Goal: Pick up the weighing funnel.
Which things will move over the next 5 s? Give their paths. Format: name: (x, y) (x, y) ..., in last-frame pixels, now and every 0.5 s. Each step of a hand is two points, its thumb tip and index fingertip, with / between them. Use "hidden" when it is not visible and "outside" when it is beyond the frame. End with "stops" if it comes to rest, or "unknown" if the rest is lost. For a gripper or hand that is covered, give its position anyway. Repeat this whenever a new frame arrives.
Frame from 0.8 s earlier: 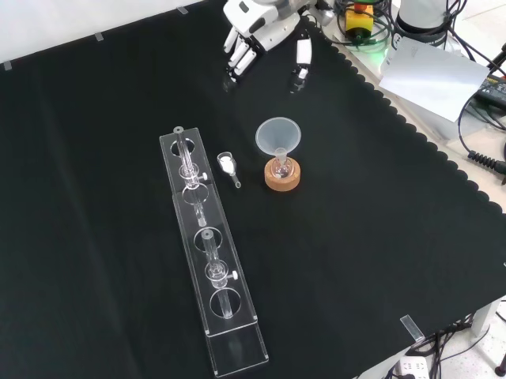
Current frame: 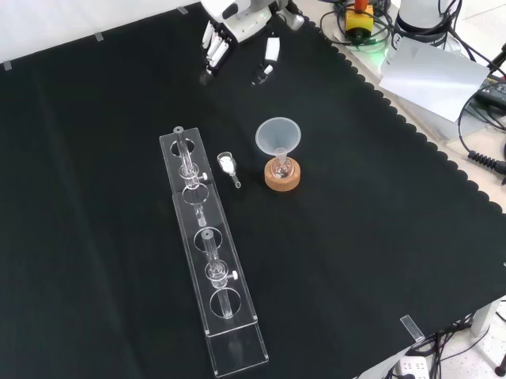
white five-fingered robot hand: (255, 84)/(203, 83) (244, 104)/(199, 107) (236, 129)/(198, 130) (236, 141)/(200, 140) (238, 151)/(202, 149) (238, 157)/(204, 154) (237, 159)/(203, 156) (236, 161)/(202, 158) (238, 163)/(206, 162) (241, 166)/(212, 166) (239, 164)/(215, 164)

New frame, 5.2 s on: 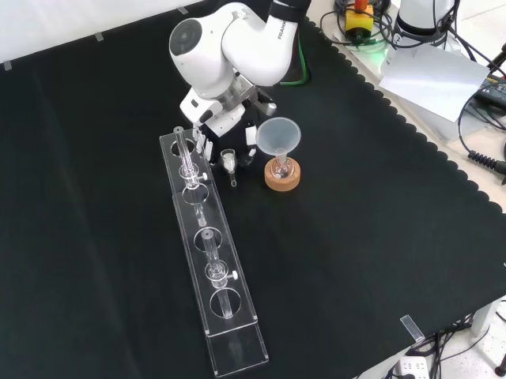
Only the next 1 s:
small glass weighing funnel with white powder: (230, 164) (220, 147) (218, 116)
white five-fingered robot hand: (239, 163)/(215, 163) (232, 148)/(206, 144) (230, 117)/(202, 115)

